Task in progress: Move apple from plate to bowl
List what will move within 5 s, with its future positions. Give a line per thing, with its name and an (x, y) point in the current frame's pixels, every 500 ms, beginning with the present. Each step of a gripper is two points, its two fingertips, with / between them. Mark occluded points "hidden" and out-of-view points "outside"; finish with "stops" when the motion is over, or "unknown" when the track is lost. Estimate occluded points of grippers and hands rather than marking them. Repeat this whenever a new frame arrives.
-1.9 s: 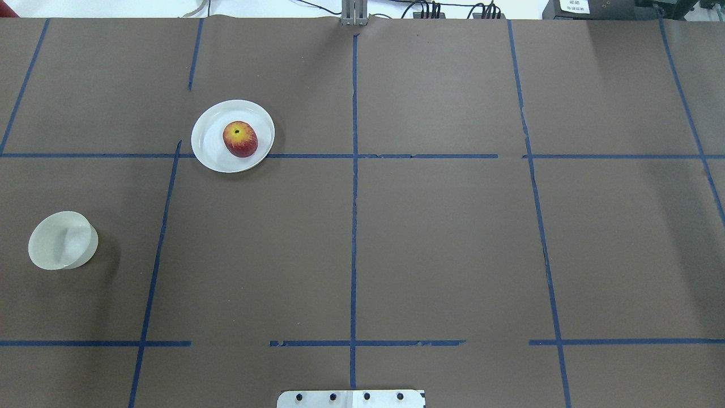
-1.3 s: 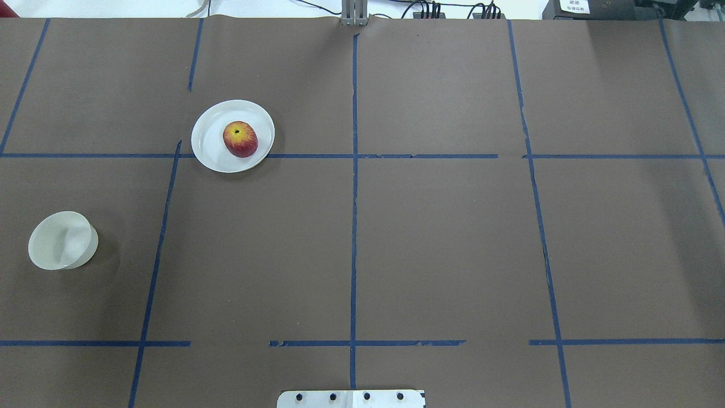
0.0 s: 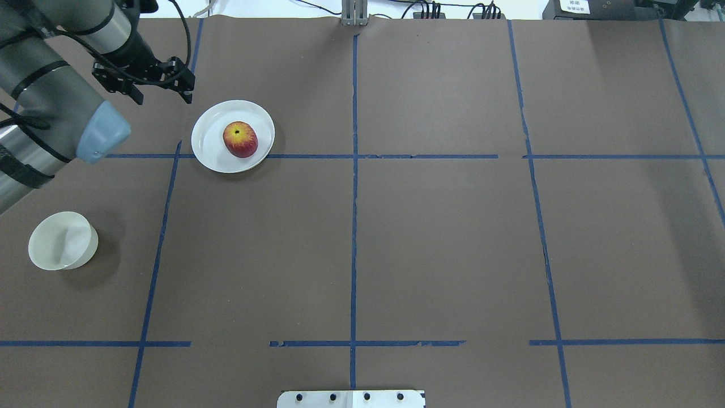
red and yellow apple: (240, 139) (240, 139) (241, 139) (241, 139) (241, 139) (239, 137) (214, 142) (152, 160) (90, 178) (44, 206) (51, 225)
robot's left gripper: (144, 101)/(189, 101) (200, 122)/(241, 118) (215, 130)/(255, 126) (224, 141)/(262, 138) (224, 143)/(260, 140) (222, 137)/(254, 133) (215, 122)/(244, 118) (164, 113)/(197, 111) (76, 160)/(112, 159) (19, 204)/(55, 202) (35, 230)/(69, 226)

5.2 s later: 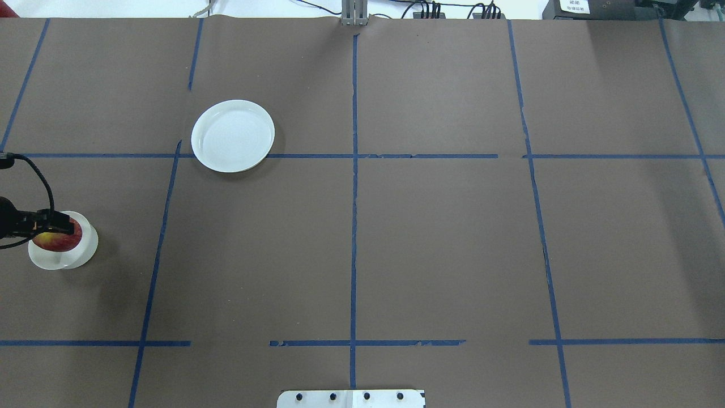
robot's left gripper: (38, 232)/(71, 229) (35, 235)/(69, 232) (33, 240)/(67, 236) (31, 241)/(72, 237) (25, 230)/(69, 229) outside/(22, 163) outside outside outside outside outside

